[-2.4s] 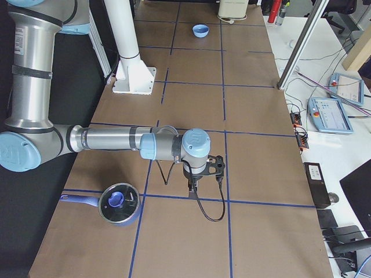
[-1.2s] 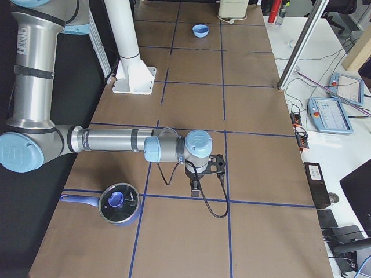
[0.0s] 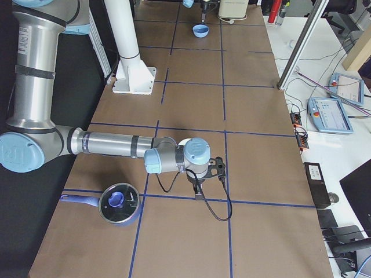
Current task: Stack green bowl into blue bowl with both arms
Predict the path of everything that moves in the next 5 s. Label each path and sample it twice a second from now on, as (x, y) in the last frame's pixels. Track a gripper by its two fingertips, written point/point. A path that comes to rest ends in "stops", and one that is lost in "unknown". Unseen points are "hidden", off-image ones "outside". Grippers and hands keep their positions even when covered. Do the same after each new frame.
blue bowl: (201, 31) (204, 36) (207, 41) (206, 51) (201, 65) (197, 79) stops
robot's left gripper: (200, 24)/(200, 28) (199, 30)/(198, 32) (204, 35)/(204, 35) (203, 58)/(203, 58) (196, 75)/(196, 75) (194, 77)/(194, 77) (196, 73)/(197, 75) (200, 58)/(201, 60) (203, 52)/(204, 54) stops
robot's right gripper: (195, 176)/(198, 195) (195, 175)/(197, 194) (194, 175)/(197, 194) (195, 173)/(197, 193) (195, 173)/(198, 192) (195, 173)/(198, 192) (196, 173)/(199, 192) (197, 166)/(202, 184) (198, 148)/(199, 165) (194, 149)/(194, 165) (192, 154)/(192, 167)

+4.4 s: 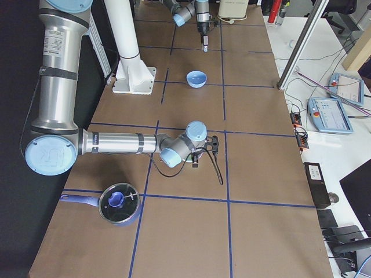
green bowl: (189, 149) (189, 149) (189, 149) (192, 130) (195, 105) (198, 80) (197, 75) stops
robot's left gripper: (203, 52)/(205, 53) (203, 52)/(205, 53) (203, 52)/(205, 53) (205, 48)/(207, 49) (208, 42)/(210, 42) (208, 42)/(210, 42) (208, 41)/(210, 41) (208, 41)/(210, 42) (208, 41)/(210, 42) (208, 40)/(210, 40) (210, 32)/(210, 34)
robot's right gripper: (194, 148)/(194, 164) (192, 153)/(192, 167) (191, 159)/(191, 162) (200, 126)/(200, 127) (200, 83)/(200, 84) (196, 77)/(196, 77) (195, 80)/(194, 80) (195, 81)/(195, 81) (196, 79)/(195, 84) (203, 74)/(199, 86) (211, 104)/(209, 119)

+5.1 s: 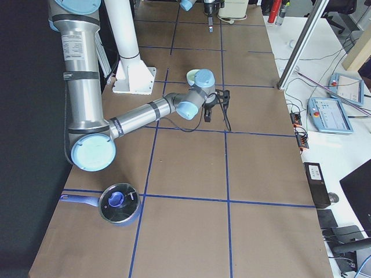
robot's left gripper: (209, 30)/(209, 32) (209, 15)/(207, 19) (208, 1)/(206, 5) outside/(205, 1) outside/(204, 1) outside/(203, 1) stops
robot's right gripper: (210, 116)/(209, 131) (201, 156)/(204, 174) (193, 172)/(196, 192) (193, 174)/(196, 194) (193, 175)/(196, 195) (194, 175)/(197, 195) (193, 175)/(197, 195) (193, 175)/(197, 195) (194, 175)/(198, 195) (195, 176)/(199, 195) (201, 173)/(203, 193)

